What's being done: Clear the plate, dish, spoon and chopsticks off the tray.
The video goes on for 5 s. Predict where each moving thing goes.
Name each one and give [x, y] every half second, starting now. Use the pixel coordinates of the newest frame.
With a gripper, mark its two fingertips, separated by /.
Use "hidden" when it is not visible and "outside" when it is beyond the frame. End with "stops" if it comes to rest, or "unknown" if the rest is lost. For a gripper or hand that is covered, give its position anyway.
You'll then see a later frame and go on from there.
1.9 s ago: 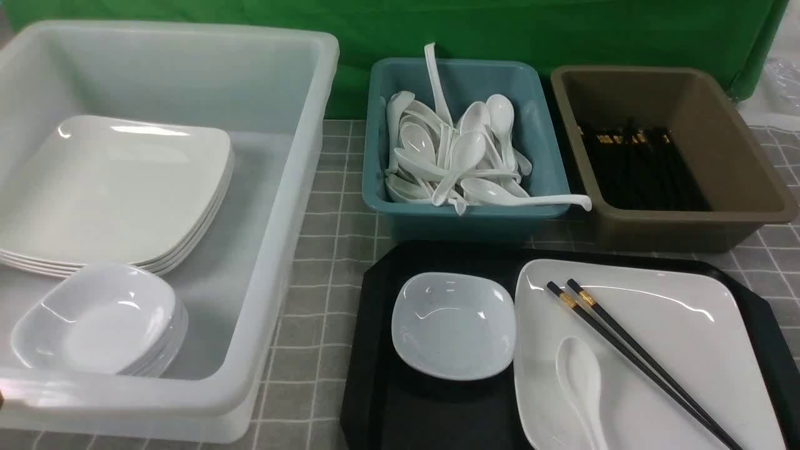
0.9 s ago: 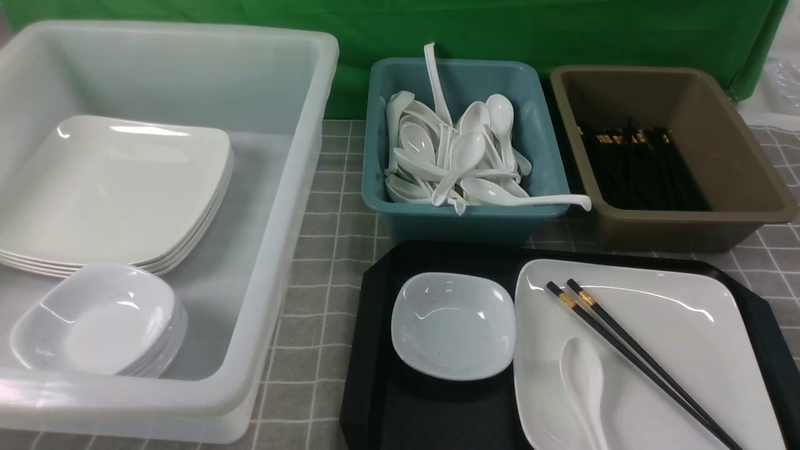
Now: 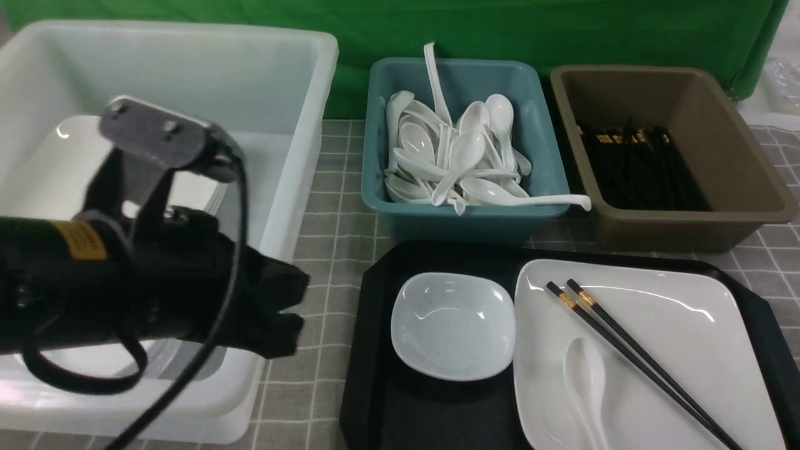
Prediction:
black chopsticks with gold bands: [649, 366] [649, 366] [649, 366] [649, 366] [650, 365] [676, 356] [657, 199] [646, 129] [645, 166] stops
white soup spoon: [586, 392] [589, 392] [589, 392] [589, 392] [589, 392] [589, 392] [589, 392] [589, 392] [589, 392] [592, 392] [576, 281]
robot's left gripper: [291, 282]/[293, 283] [307, 246]/[309, 248] [292, 257]/[294, 259] [231, 290]/[233, 292] [231, 314]/[234, 317] [228, 239]/[230, 241] [192, 72]/[195, 75] [195, 84]/[198, 86] [202, 144]/[205, 147] stops
robot's right gripper: outside outside [722, 378]/[739, 371] [618, 369]/[652, 350] [620, 360]/[636, 349] [646, 345]/[655, 337] [659, 25]/[671, 24] [669, 61]/[702, 62] [618, 325]/[659, 316] [580, 434]/[620, 427] [584, 359]/[603, 353]

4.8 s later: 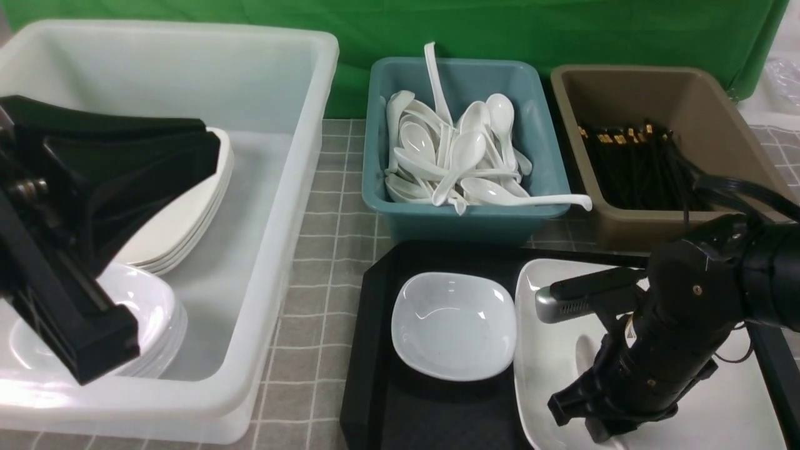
white soup spoon: [596, 392] [546, 113] [523, 113] [512, 155] stops
large white square plate: [644, 363] [644, 363] [644, 363] [644, 363] [644, 363] [644, 364] [594, 307] [531, 235] [433, 142] [211, 22] [107, 105]
robot's left gripper: [202, 145]/[205, 148] [196, 122]/[199, 124] [199, 151]/[202, 154] [197, 161]/[200, 164] [204, 174]/[207, 177] [204, 173]/[207, 176] [204, 173]/[207, 176] [191, 158]/[194, 161] [98, 163]/[101, 165] outside outside
robot's right gripper: [595, 429]/[613, 423] [529, 79]/[548, 78] [527, 111]/[567, 104] [572, 432]/[604, 401] outside/[555, 420] outside/[561, 428] [632, 386]/[638, 380] [574, 319]/[580, 313] [480, 125]/[486, 115] [188, 50]/[189, 40] [138, 175]/[137, 168]

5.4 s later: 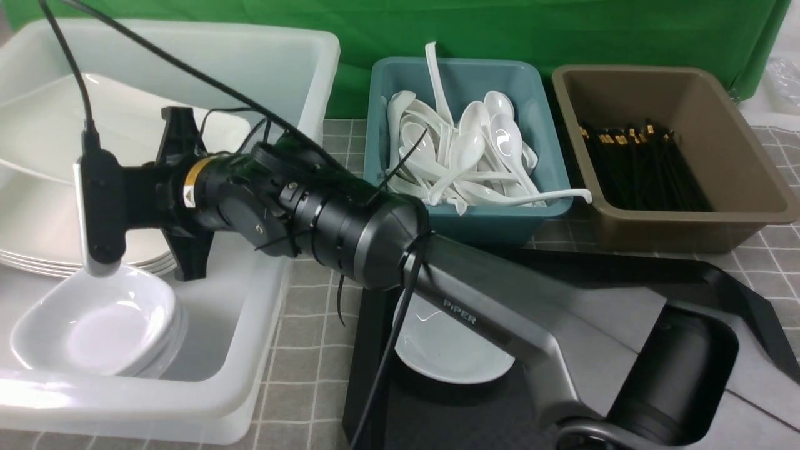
large white square plate: [110, 135] [109, 155] [107, 174] [106, 186] stops
small white dish: [455, 328] [455, 328] [455, 328] [455, 328] [455, 328] [455, 328] [457, 324] [462, 314] [259, 209] [94, 293] [89, 315]
robot's left gripper: outside outside outside outside [308, 321]/[310, 323] [499, 352]/[505, 360] [492, 348]/[520, 383] [500, 344]/[503, 349] [243, 220]/[246, 223] [120, 315]/[123, 318] [95, 286]/[146, 327]
robot's right gripper: [146, 199]/[146, 193] [134, 204]/[135, 176] [141, 227]/[149, 183] [253, 191]/[261, 166] [643, 74]/[646, 71] outside outside outside outside outside outside

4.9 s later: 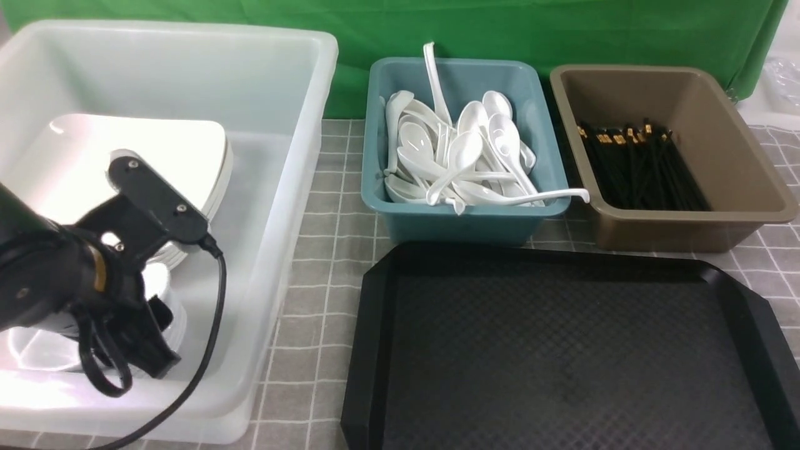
robot's left gripper: [111, 294]/[145, 327] [69, 212]/[122, 238] [68, 252]/[70, 253] [68, 253]/[70, 254] [68, 253]/[70, 254] [69, 254]/[70, 255] [69, 254]/[70, 255] outside outside stops

